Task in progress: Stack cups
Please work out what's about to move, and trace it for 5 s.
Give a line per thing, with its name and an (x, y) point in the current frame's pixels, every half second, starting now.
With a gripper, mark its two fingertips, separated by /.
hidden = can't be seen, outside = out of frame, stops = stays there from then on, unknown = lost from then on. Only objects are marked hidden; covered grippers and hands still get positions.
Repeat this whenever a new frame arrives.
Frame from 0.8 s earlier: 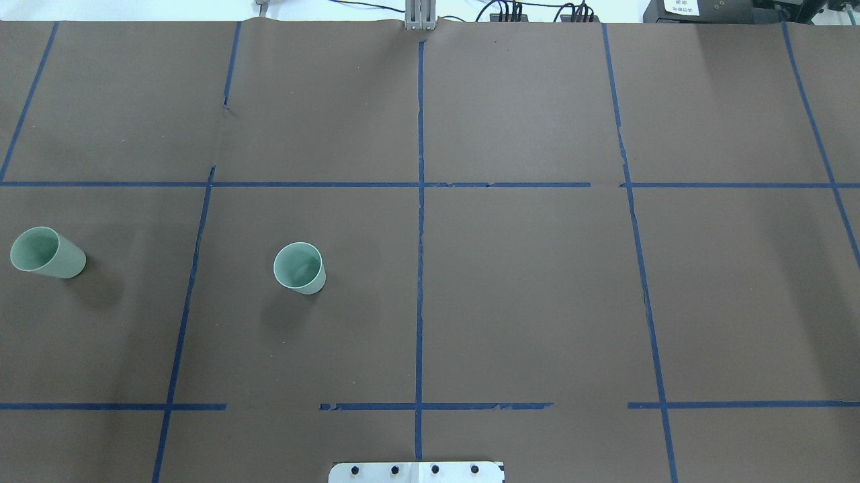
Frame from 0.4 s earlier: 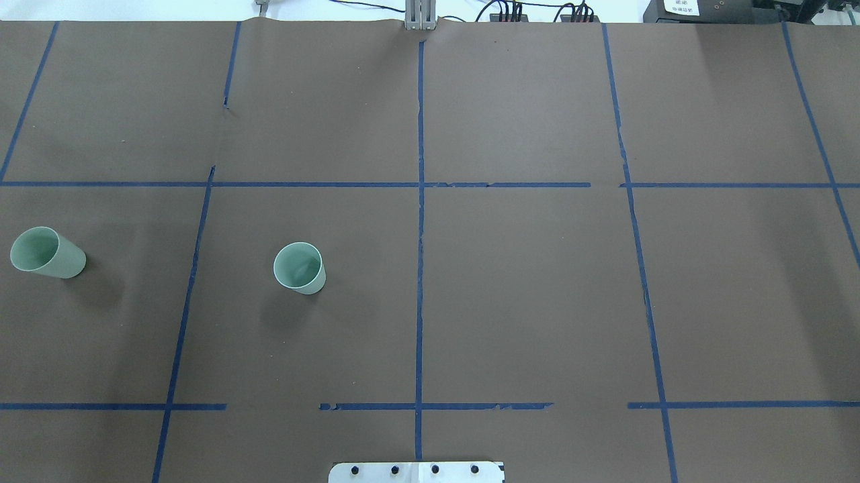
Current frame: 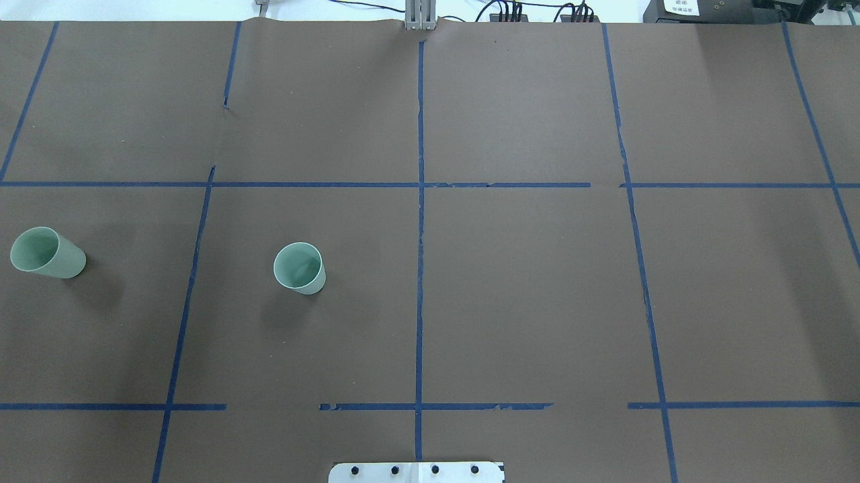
pale green cup: (48, 252) (48, 252) (48, 252) (48, 252) (50, 251) (58, 241) (67, 231) (141, 230) (245, 234) (278, 238) (285, 244)
black robot gripper: outside outside outside outside (36, 242)/(5, 256) (41, 236)/(19, 246) (45, 230)/(33, 237) (118, 232)/(110, 237) (224, 239)/(216, 243) (257, 244)/(250, 248) (266, 250)/(259, 254)

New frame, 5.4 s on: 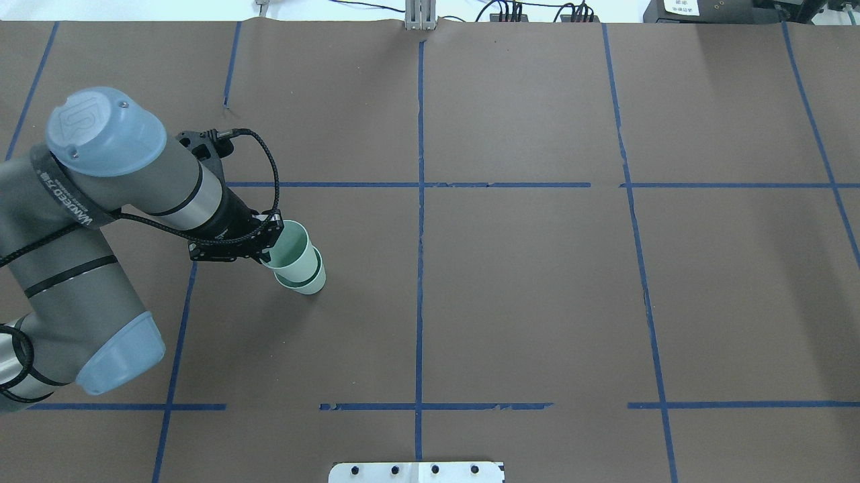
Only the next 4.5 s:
black robot gripper: (271, 256)/(263, 260) (273, 247)/(236, 258) (262, 236)/(199, 252) (106, 205)/(37, 201) outside outside outside outside outside outside

